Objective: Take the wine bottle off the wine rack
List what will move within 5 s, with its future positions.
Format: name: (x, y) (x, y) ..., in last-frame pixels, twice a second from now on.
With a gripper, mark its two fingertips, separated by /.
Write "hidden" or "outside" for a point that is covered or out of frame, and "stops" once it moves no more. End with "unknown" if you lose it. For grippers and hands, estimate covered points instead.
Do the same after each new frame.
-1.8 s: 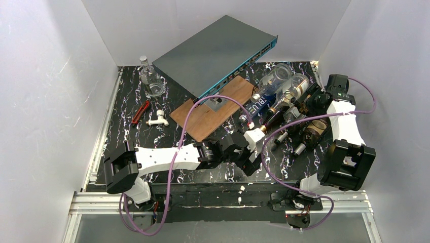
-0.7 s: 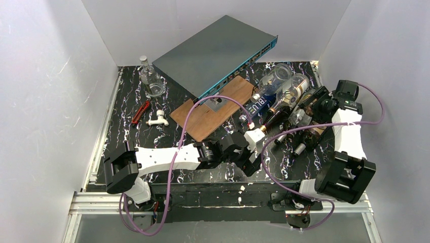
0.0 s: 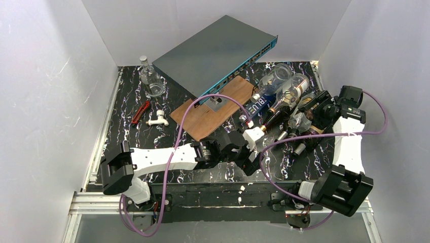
square clear glass bottle with dark gold cap: (300, 120) (298, 122) (295, 124) (292, 126) (287, 129) (282, 133) (280, 136) (279, 137) (278, 138) stops
robot's left gripper: (248, 151)/(261, 167) (251, 149)/(260, 168) (252, 140)/(261, 162) (252, 140)/(260, 162) (253, 143)/(260, 166) (256, 145)/(261, 169) (260, 145)/(266, 169) (268, 143)/(275, 168) (273, 145)/(279, 166) (276, 146)/(281, 163) (278, 148)/(282, 161)
robot's right gripper: (300, 108)/(308, 120) (300, 107)/(308, 121) (295, 113)/(302, 127) (292, 114)/(298, 128) (284, 118)/(290, 131) (280, 124)/(285, 137) (278, 127)/(284, 141) (277, 128)/(282, 143) stops

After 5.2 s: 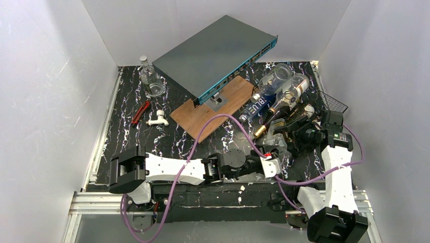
square clear glass bottle with dark gold cap: (276, 140) (274, 142) (274, 142) (269, 144) (263, 144) (255, 146) (247, 146) (239, 146) (222, 144) (205, 141) (185, 137)
robot's left gripper: (279, 149)/(282, 159) (279, 148)/(281, 153) (279, 148)/(281, 153) (277, 147)/(278, 152) (275, 145)/(277, 151) (271, 145)/(273, 151) (264, 147)/(266, 152) (255, 145)/(257, 151) (245, 143)/(247, 149) (227, 141)/(230, 146) (202, 126)/(206, 130)
robot's right gripper: (275, 129)/(280, 144) (276, 130)/(279, 146) (275, 130)/(278, 146) (273, 129)/(276, 146) (270, 127)/(275, 146) (268, 127)/(272, 146) (268, 125)/(272, 144) (269, 122)/(272, 140) (273, 110)/(279, 126) (279, 94)/(291, 104) (278, 93)/(291, 95)

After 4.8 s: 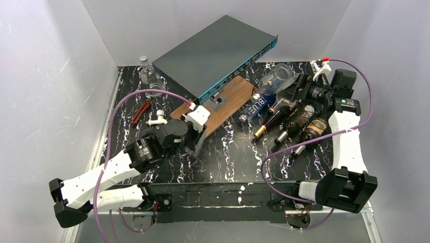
square clear glass bottle with dark gold cap: (195, 140) (169, 133) (146, 127) (130, 122) (122, 120) (118, 118) stops
robot's left gripper: (199, 125)/(203, 128) (168, 113)/(173, 115) (135, 106)/(140, 106) (117, 101)/(122, 100) (110, 99)/(115, 98) (101, 100)/(112, 95) (95, 104)/(114, 93) (108, 106)/(127, 94) (136, 114)/(152, 105) (158, 123)/(172, 119) (179, 129)/(190, 128)
robot's right gripper: (279, 93)/(291, 95) (280, 92)/(291, 93) (280, 92)/(291, 93) (280, 92)/(291, 93) (280, 93)/(290, 94) (280, 93)/(290, 94) (280, 93)/(291, 94) (280, 94)/(291, 95) (282, 96)/(295, 96) (291, 92)/(305, 94) (292, 92)/(305, 98)

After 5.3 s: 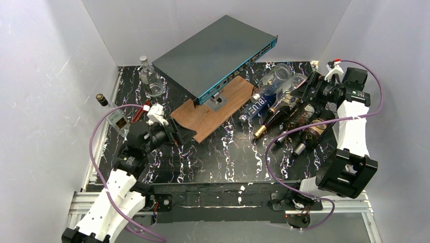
robot's left gripper: (186, 133)/(197, 133) (207, 148)/(220, 157) (233, 139)/(245, 153) (242, 136)/(255, 149) (235, 137)/(249, 149) (234, 136)/(248, 147) stops
robot's right gripper: (292, 93)/(304, 99) (290, 94)/(302, 100) (290, 94)/(302, 99) (285, 99)/(296, 106) (274, 101)/(284, 112) (268, 104)/(277, 118) (267, 100)/(274, 113) (266, 101)/(271, 112) (267, 101)/(271, 110) (267, 102)/(270, 109) (271, 103)/(274, 110)

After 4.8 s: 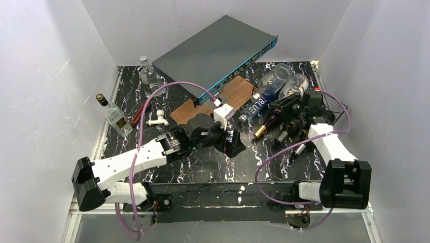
round clear bottle with white and gold label: (292, 91) (296, 93) (301, 96) (303, 98) (301, 99) (297, 101) (284, 106) stops
robot's left gripper: (231, 137)/(246, 148) (231, 138)/(245, 149) (231, 139)/(245, 150) (232, 139)/(246, 151) (232, 139)/(246, 151) (231, 139)/(246, 151) (232, 139)/(246, 151) (232, 141)/(246, 154) (246, 136)/(253, 140) (254, 130)/(259, 133) (262, 125)/(265, 129)
robot's right gripper: (272, 103)/(275, 110) (277, 106)/(280, 113) (281, 109)/(285, 116) (281, 112)/(285, 119) (280, 113)/(284, 120) (279, 117)/(283, 124) (278, 121)/(282, 127) (275, 122)/(279, 127) (277, 122)/(281, 128) (279, 123)/(283, 128) (282, 124)/(287, 129)

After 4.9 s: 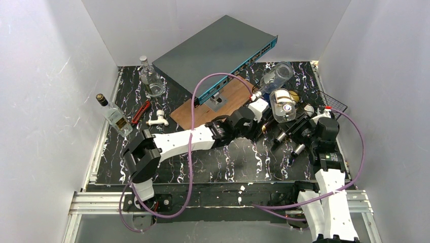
robot's left gripper: (257, 127)/(262, 131) (266, 123)/(270, 127) (271, 119)/(275, 122) stops

